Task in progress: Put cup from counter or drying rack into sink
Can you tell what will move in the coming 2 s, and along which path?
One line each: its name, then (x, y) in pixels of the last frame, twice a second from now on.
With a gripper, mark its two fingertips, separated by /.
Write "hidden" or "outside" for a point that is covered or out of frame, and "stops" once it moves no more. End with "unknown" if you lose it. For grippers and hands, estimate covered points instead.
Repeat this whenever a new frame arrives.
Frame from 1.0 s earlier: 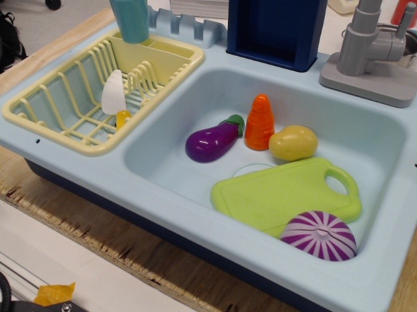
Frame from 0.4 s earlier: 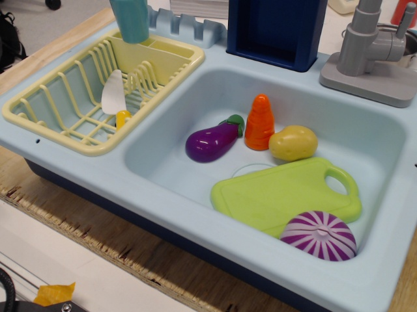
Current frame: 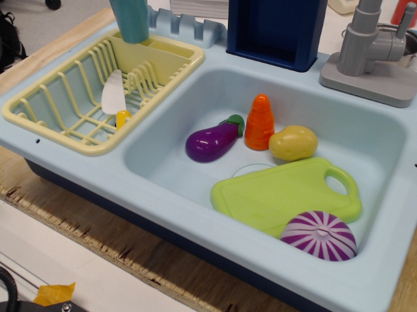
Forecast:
teal cup: (130, 16) (129, 15) (126, 11) (134, 14) (173, 16)
black robot gripper: outside outside (158, 26)/(126, 8) (158, 27)/(138, 13) (198, 26)/(176, 12)

